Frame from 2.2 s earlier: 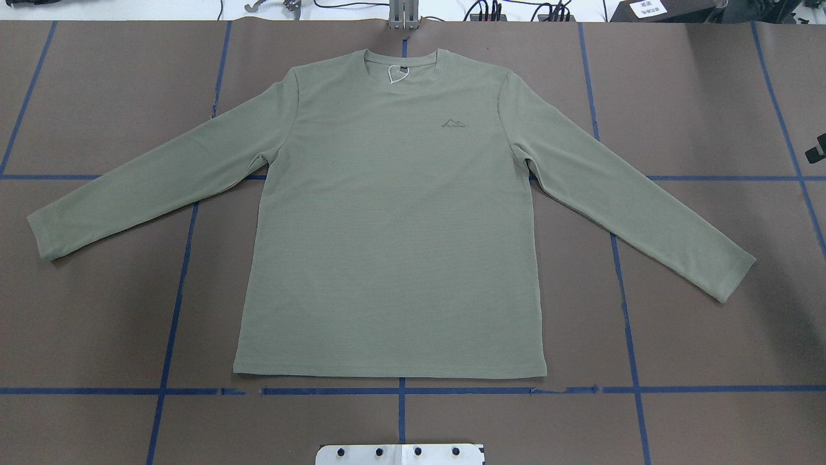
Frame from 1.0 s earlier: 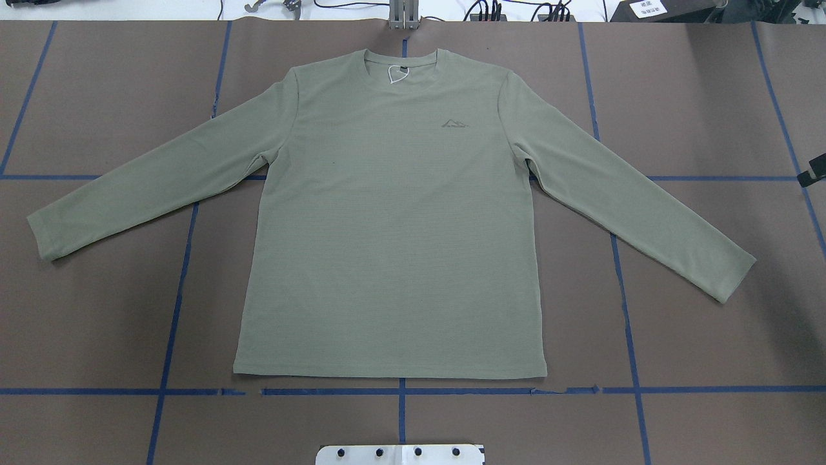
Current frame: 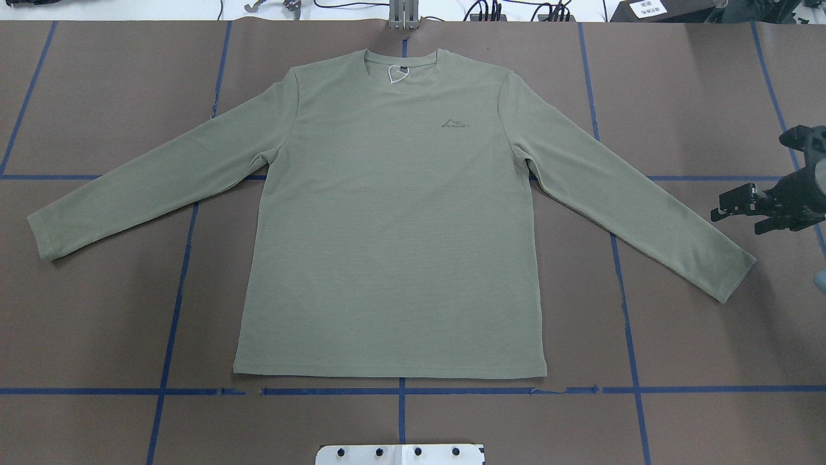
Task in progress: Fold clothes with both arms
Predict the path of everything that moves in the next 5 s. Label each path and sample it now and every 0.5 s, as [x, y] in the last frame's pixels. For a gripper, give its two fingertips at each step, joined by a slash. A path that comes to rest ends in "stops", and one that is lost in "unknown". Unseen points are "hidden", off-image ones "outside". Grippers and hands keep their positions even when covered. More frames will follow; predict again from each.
green long-sleeve shirt: [395, 217] [395, 217] [395, 217] [395, 217] [395, 217] [394, 217] [385, 216] [372, 216] [364, 217] stops
robot's right gripper: [713, 218]/[754, 230] [728, 239]/[767, 256] [736, 248]/[769, 264] [731, 247]/[762, 261] [735, 252]/[753, 260] [733, 256]/[734, 257] [632, 174]/[633, 175] [473, 72]/[474, 73] [326, 93]/[328, 94] [274, 121]/[276, 122] [273, 119]/[276, 121]

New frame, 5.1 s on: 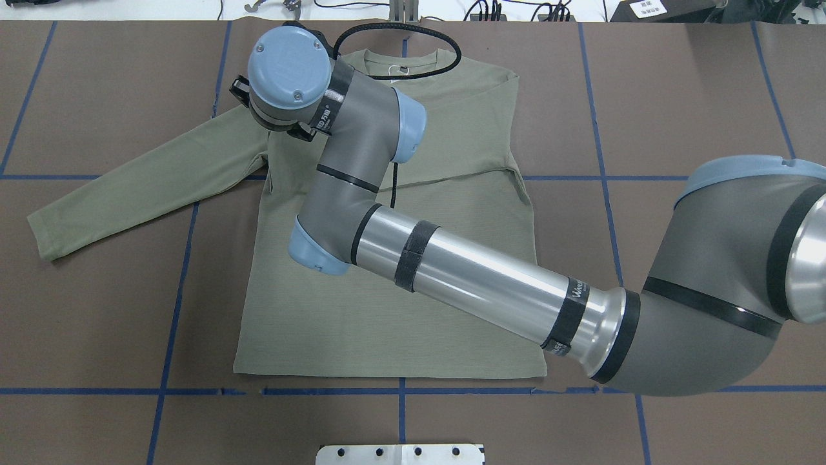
green long-sleeve shirt: [361, 218] [361, 218] [361, 218] [361, 218] [361, 218] [361, 218] [361, 218] [361, 218] [362, 218] [368, 219] [379, 220]
robot's left gripper: outside outside outside/[21, 138] [1, 176]/[40, 176] [13, 199]/[50, 200] [18, 212]/[50, 213] [20, 217]/[48, 217] [25, 221]/[44, 222] [39, 220]/[40, 220] [78, 196]/[79, 196] [198, 123]/[198, 122]
robot's right gripper: [268, 117]/[275, 121] [231, 84]/[277, 114] [307, 33]/[353, 72] [372, 32]/[415, 71] [381, 35]/[424, 74] [438, 31]/[479, 72] [525, 37]/[565, 72] [540, 36]/[579, 71] [543, 39]/[582, 74] [569, 36]/[608, 71] [657, 45]/[696, 73]

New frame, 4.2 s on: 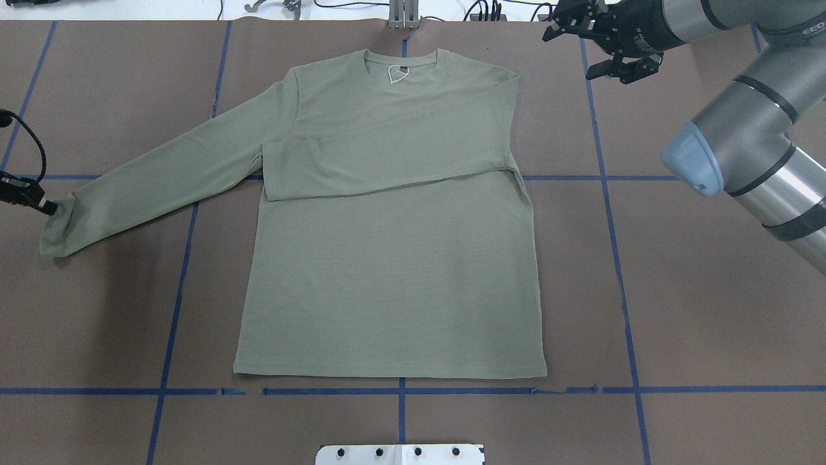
green long-sleeve shirt: [363, 218] [374, 219] [385, 220] [391, 222] stops
robot's left gripper: [53, 212]/[54, 212] [120, 158]/[121, 158] [278, 99]/[279, 99] [433, 76]/[434, 76] [487, 109]/[488, 109] [504, 127]/[507, 126] [514, 133]/[520, 130] [511, 137]/[543, 122] [471, 140]/[502, 123] [400, 158]/[428, 141] [389, 161]/[417, 143]
robot's right gripper: [548, 37]/[587, 73] [605, 39]/[644, 71] [695, 52]/[733, 76] [729, 64]/[767, 88] [745, 69]/[782, 93] [749, 70]/[785, 95] [747, 67]/[784, 93] [741, 62]/[778, 88] [651, 116]/[691, 143] [568, 225]/[606, 259] [521, 306]/[557, 339]

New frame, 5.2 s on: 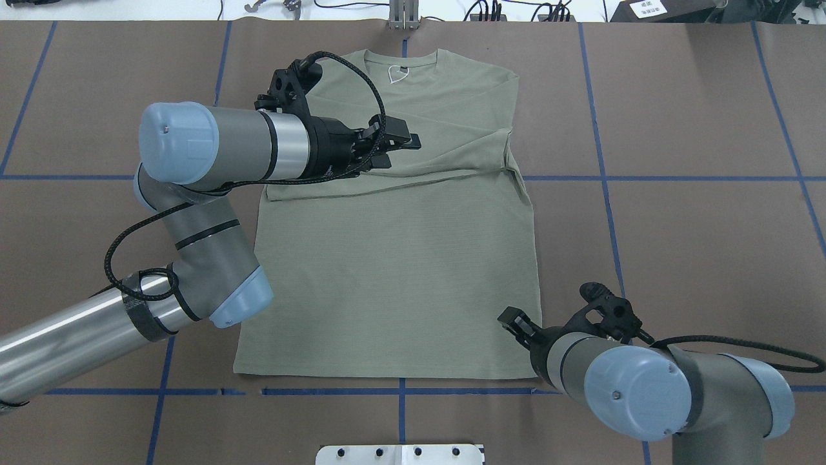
robot's left gripper: [391, 160]/[418, 143] [390, 157]/[418, 139] [390, 154]/[418, 136] [390, 154]/[418, 136] [390, 154]/[417, 136] [375, 164]/[402, 146] [325, 231]/[356, 216] [229, 320]/[265, 304] [229, 367]/[262, 352] [229, 372]/[257, 359] [242, 368]/[248, 365]
robot's right gripper: [509, 323]/[544, 356] [513, 342]/[546, 372] [519, 350]/[550, 378] [524, 357]/[550, 380] [538, 367]/[543, 371] stops

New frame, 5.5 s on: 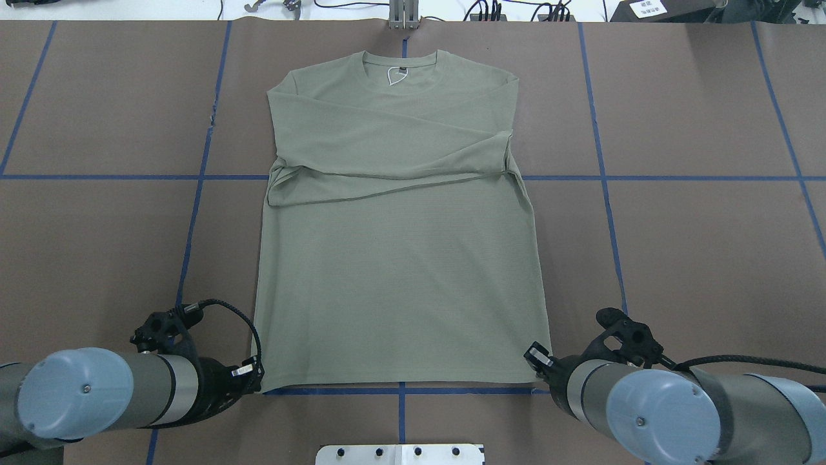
green long-sleeve shirt: [399, 227] [405, 266] [408, 288] [406, 243] [405, 213] [404, 195] stops
robot's left gripper: [255, 384]/[256, 383] [263, 451]/[264, 450] [258, 428]/[260, 427] [270, 317]/[272, 316] [272, 179]/[273, 178] [267, 128]/[268, 128] [264, 127]/[265, 126] [260, 126]/[264, 124] [254, 127]/[272, 118] stops
robot's right gripper: [543, 372]/[545, 374] [570, 430]/[572, 432] [585, 392]/[587, 394] [566, 286]/[568, 287] [558, 167]/[560, 168] [530, 124]/[532, 125] [521, 120]/[523, 120] [513, 117]/[522, 122] [516, 127]/[551, 148] [535, 183]/[573, 211] [525, 222]/[561, 253]

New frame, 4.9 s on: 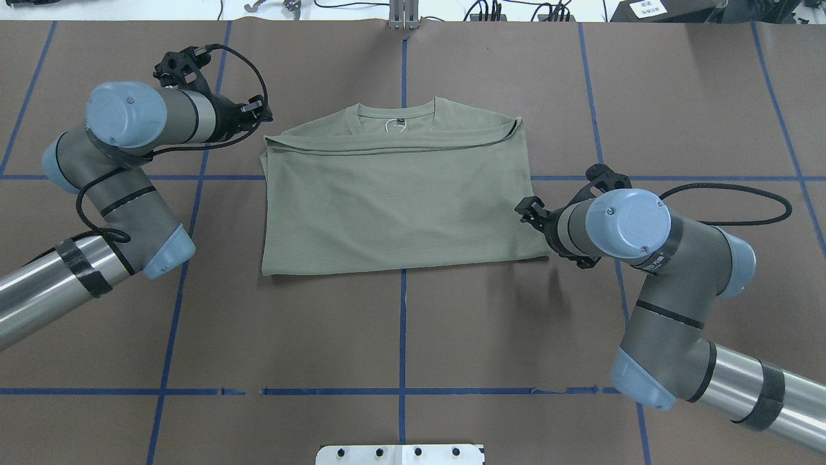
green long-sleeve shirt: [401, 191] [401, 191] [403, 193] [417, 216] [432, 239] [464, 309] [479, 344] stops
robot's left gripper: [253, 125]/[271, 117] [252, 125]/[270, 116] [252, 123]/[270, 115] [253, 121]/[271, 112] [267, 122]/[285, 112] [255, 156]/[273, 143] [263, 200]/[284, 184] [277, 276]/[305, 260] [293, 308]/[319, 295] [300, 319]/[322, 309] [304, 318]/[320, 311]
robot's right gripper: [526, 219]/[561, 250] [531, 233]/[555, 254] [543, 243]/[546, 246] [550, 252]/[551, 252] [556, 343]/[557, 344] [575, 451]/[577, 452] outside [530, 371]/[585, 413] [522, 272]/[573, 311] [514, 255]/[564, 293] [509, 255]/[558, 293]

